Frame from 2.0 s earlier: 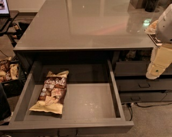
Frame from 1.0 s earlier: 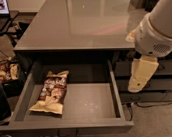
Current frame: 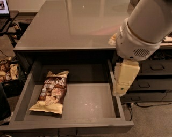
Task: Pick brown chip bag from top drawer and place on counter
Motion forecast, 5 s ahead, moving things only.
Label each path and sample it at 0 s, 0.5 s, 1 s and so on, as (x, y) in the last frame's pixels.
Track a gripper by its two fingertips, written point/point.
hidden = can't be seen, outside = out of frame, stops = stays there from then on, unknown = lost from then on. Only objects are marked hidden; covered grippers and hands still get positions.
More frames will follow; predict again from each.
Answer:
robot gripper: (117, 95)/(110, 43) (99, 94)/(95, 47) (90, 93)/(87, 49) (78, 99)/(78, 61) (66, 103)/(66, 71) (63, 102)/(63, 72) (57, 99)/(60, 72) (54, 96)/(58, 71) (51, 94)/(56, 70) (48, 91)/(54, 70) (46, 90)/(52, 69)

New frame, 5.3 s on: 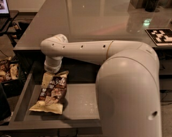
brown chip bag: (52, 93) (52, 93) (52, 93) (52, 92) (52, 89) (52, 87) (53, 89) (55, 91) (59, 90) (59, 90) (61, 82)
robot gripper: (44, 88)/(51, 69) (44, 90)/(52, 71) (45, 91)/(52, 73) (46, 90)/(51, 77) (48, 87)/(50, 79) (49, 85)/(50, 80) (50, 84)/(52, 80) (53, 84)/(55, 79) (57, 82)/(59, 78) (57, 81)/(59, 77) (60, 74)/(62, 69)

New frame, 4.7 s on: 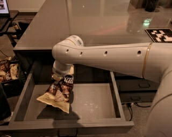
brown chip bag: (59, 89) (62, 79) (63, 74) (63, 70) (62, 59) (64, 48) (67, 37) (68, 31) (68, 26) (68, 22) (66, 23)
robot gripper: (57, 81)/(59, 77) (61, 70)/(63, 66) (63, 66)/(65, 61) (62, 61)/(64, 57) (62, 50)/(64, 45) (63, 38)/(65, 34) (64, 27)/(67, 22) (66, 22)/(68, 18) (66, 17)/(68, 13) (66, 14)/(68, 10) (63, 15)/(65, 11)

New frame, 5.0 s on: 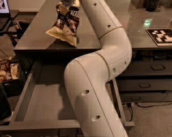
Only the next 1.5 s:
robot gripper: (63, 15)/(65, 11) (63, 15)/(65, 11) (62, 17)/(66, 8) (61, 20)/(67, 6)

